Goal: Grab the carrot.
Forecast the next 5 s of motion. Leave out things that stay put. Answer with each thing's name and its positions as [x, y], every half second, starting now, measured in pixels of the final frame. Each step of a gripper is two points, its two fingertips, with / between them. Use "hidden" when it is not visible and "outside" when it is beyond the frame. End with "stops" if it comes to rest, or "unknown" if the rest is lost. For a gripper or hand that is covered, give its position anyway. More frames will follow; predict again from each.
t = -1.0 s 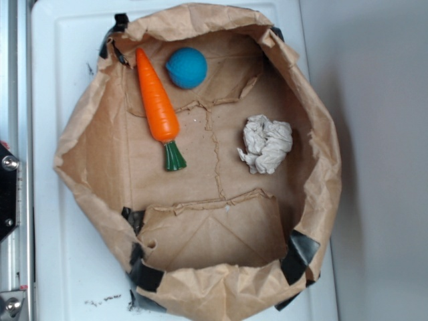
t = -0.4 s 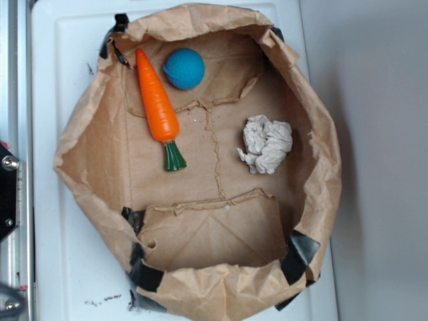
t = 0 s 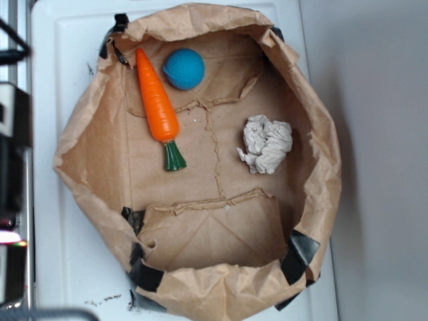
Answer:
black robot gripper: outside outside [121, 183]/[184, 159] [172, 177]/[235, 155] [155, 166]/[219, 144] [155, 155]/[214, 135] [146, 148]/[203, 130] [145, 133]/[202, 115] [143, 134]/[195, 117] [146, 131]/[185, 119] [149, 128]/[180, 119]

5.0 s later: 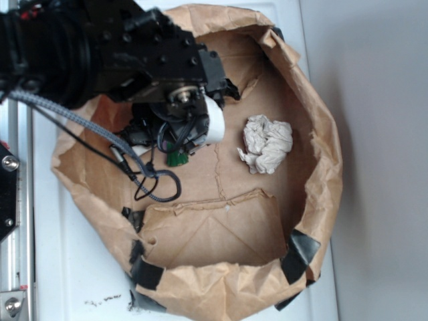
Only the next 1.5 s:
black robot gripper: [149, 128]/[180, 119] [149, 129]/[180, 120] [148, 132]/[180, 122] [151, 139]/[186, 127]

